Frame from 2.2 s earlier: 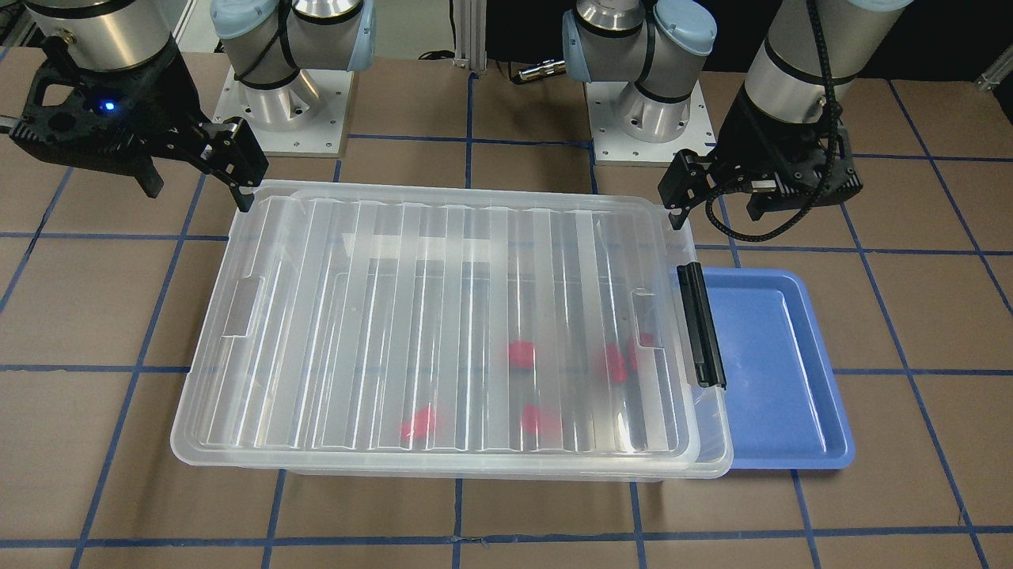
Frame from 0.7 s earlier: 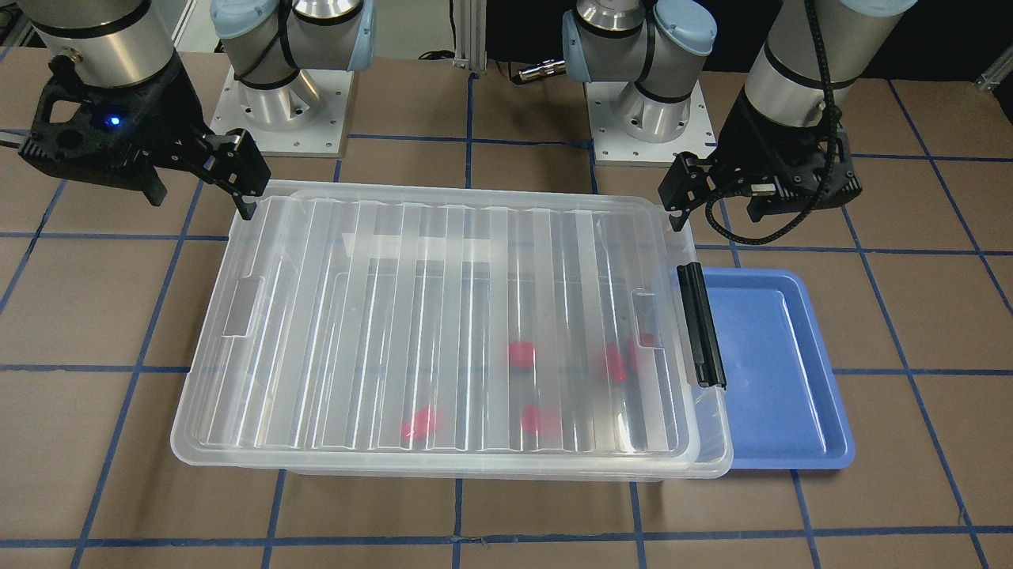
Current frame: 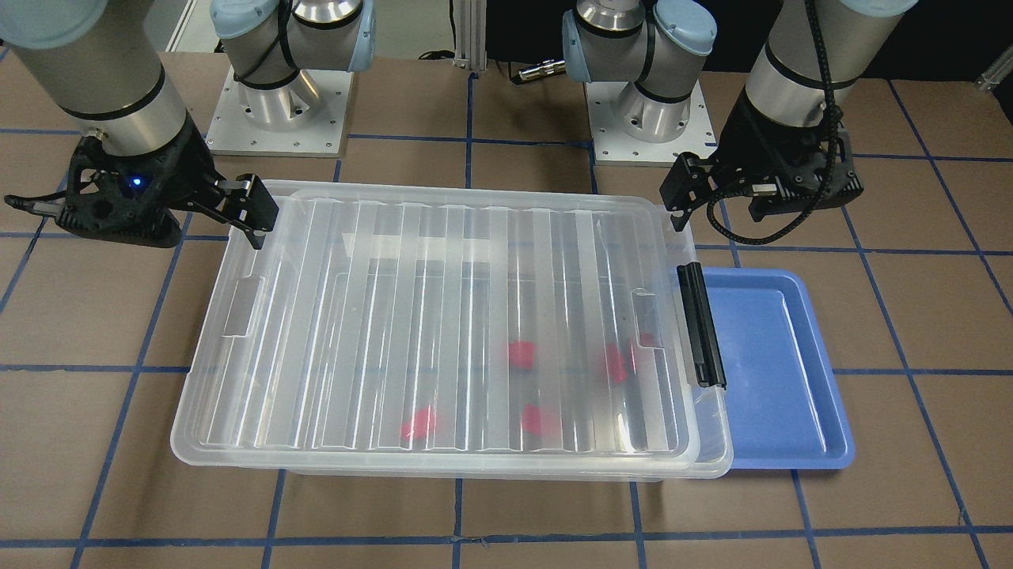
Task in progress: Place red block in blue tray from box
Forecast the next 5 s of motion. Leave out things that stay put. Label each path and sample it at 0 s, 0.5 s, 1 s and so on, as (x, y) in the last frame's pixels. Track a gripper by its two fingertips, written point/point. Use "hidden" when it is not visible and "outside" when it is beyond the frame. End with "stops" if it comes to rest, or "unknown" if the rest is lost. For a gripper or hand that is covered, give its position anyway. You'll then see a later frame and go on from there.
clear plastic box lid: (443, 326) (443, 326) (443, 326) (441, 326) (439, 326) (425, 326) (393, 325) (358, 324) (325, 323) (292, 322) (280, 322)
robot's left gripper: (749, 219)/(679, 226) (749, 219)/(679, 226) (746, 219)/(676, 226) (743, 220)/(674, 227) (743, 222)/(674, 229) (744, 226)/(674, 233) (743, 228)/(674, 235) (741, 230)/(671, 236) (743, 229)/(674, 236) (749, 233)/(680, 241) (710, 260)/(642, 267)
robot's right gripper: (257, 242)/(178, 232) (263, 272)/(187, 266) (243, 289)/(172, 283) (241, 295)/(171, 290) (228, 297)/(157, 293) (212, 298)/(141, 295) (181, 297)/(109, 295) (142, 295)/(69, 293) (108, 296)/(33, 294) (82, 293)/(7, 291) (63, 289)/outside

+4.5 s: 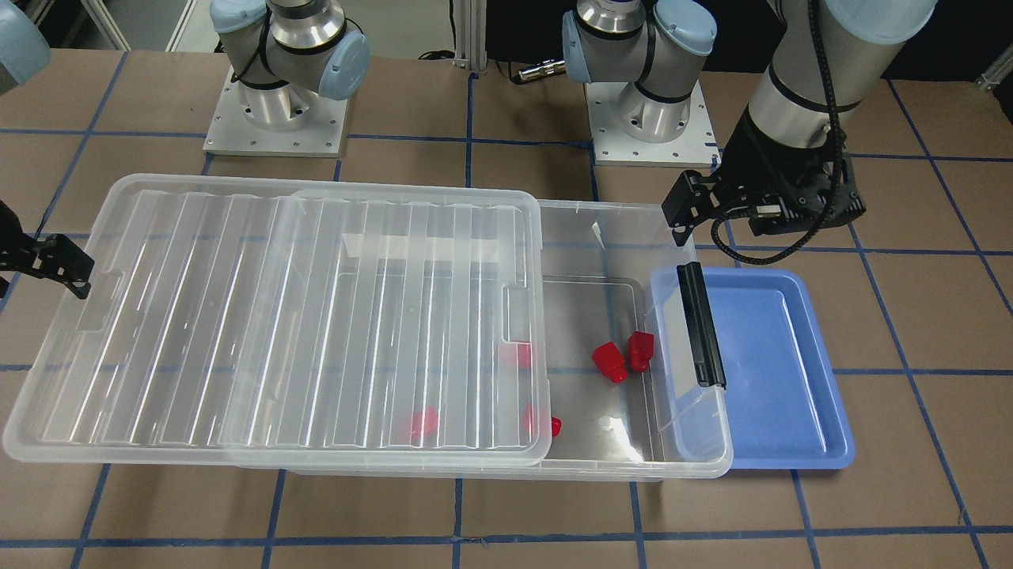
clear plastic box lid: (293, 322) (280, 322) (268, 321) (257, 321) (253, 320) stops
robot's left gripper: (750, 233)/(681, 241) (712, 259)/(644, 265) (675, 283)/(616, 290) (644, 302)/(603, 307) (636, 318)/(597, 323) (630, 335)/(593, 341) (625, 343)/(590, 349) (621, 349)/(587, 354) (619, 352)/(585, 358) (613, 355)/(588, 359) (612, 361)/(597, 363)
robot's right gripper: (84, 293)/(8, 291) (64, 290)/outside (54, 288)/outside (49, 289)/outside (41, 286)/outside (21, 282)/outside outside (43, 210)/outside (206, 214)/(117, 199) (240, 218)/(152, 201) (241, 219)/(153, 203)

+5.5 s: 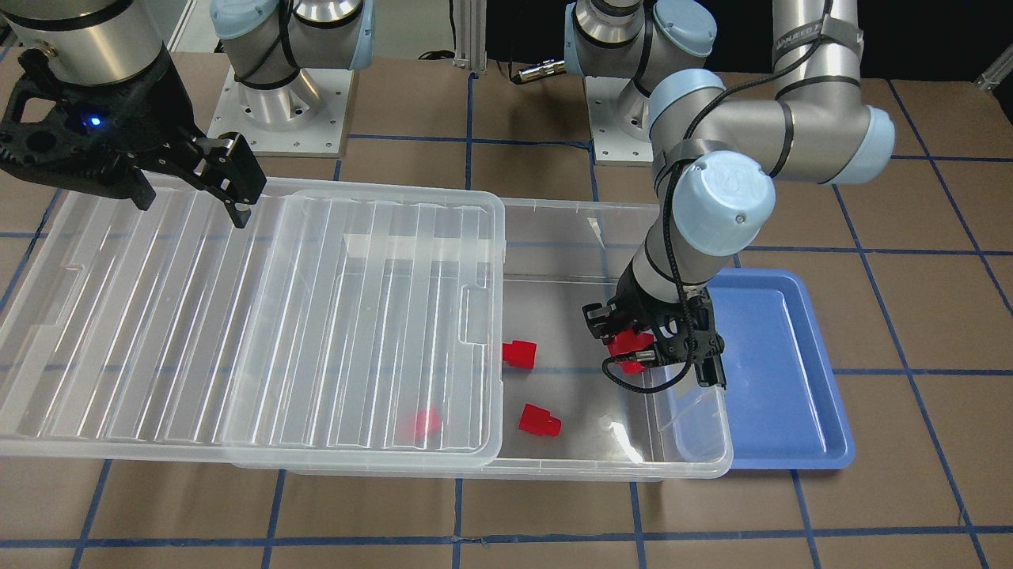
red block: (628, 345) (693, 294) (739, 311) (782, 337) (788, 356) (773, 371) (765, 368) (760, 365) stops
robot's left gripper: (624, 339)/(607, 342) (681, 274)/(662, 277) (794, 286)/(776, 288) (799, 323)/(783, 324) (785, 348)/(770, 349) (771, 361)/(756, 361) (763, 356)/(749, 355) (775, 354)/(742, 354) (833, 351)/(775, 351) (860, 302)/(789, 301) (813, 258)/(738, 256)

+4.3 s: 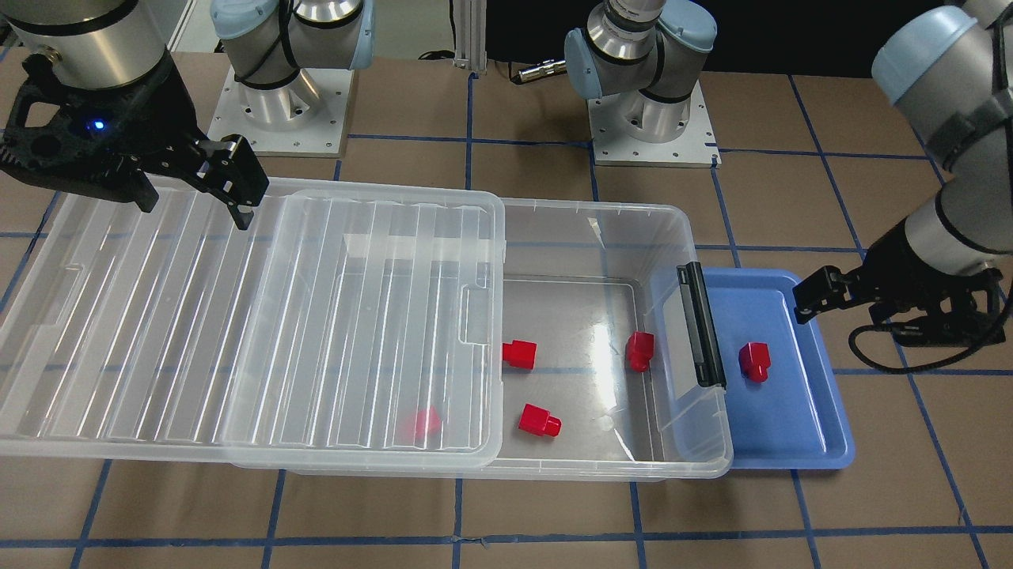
clear plastic box lid: (248, 319) (248, 319) (248, 319) (248, 319) (248, 319) (248, 319) (248, 319) (248, 319) (248, 319) (259, 320) (276, 322)
robot's left gripper: (865, 321)/(797, 321) (833, 266)/(757, 265) (766, 250)/(690, 247) (740, 240)/(665, 235) (742, 237)/(667, 232) (742, 236)/(667, 230) (739, 233)/(665, 227) (745, 234)/(671, 228) stops
robot's right gripper: (244, 222)/(156, 205) (243, 222)/(156, 206) (243, 222)/(156, 206) (243, 222)/(156, 206) (239, 224)/(152, 209) (105, 237)/(14, 226) outside (5, 258)/outside (26, 264)/outside (33, 266)/outside (50, 271)/outside

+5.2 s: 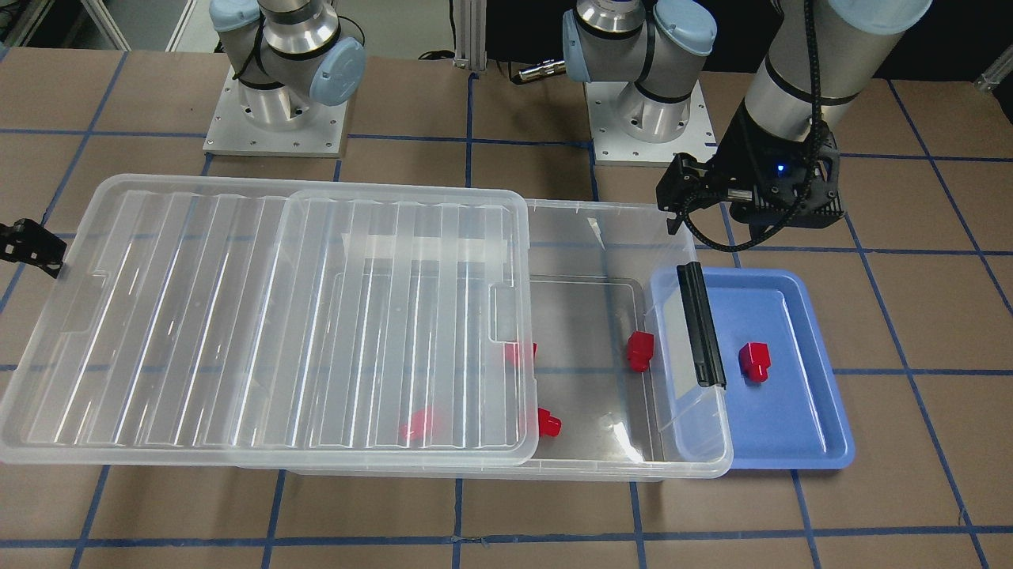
clear plastic box lid: (282, 322) (310, 323) (338, 324) (368, 324) (400, 325) (433, 325) (446, 326) stops
robot's right gripper: (59, 274)/outside (77, 279)/(5, 278) (102, 285)/(30, 283) (135, 292)/(64, 287) (176, 297)/(106, 291) (204, 301)/(135, 293) (212, 301)/(143, 294) (216, 301)/(147, 294) (203, 302)/(131, 294) (182, 249)/(101, 240) (251, 215)/(168, 202)

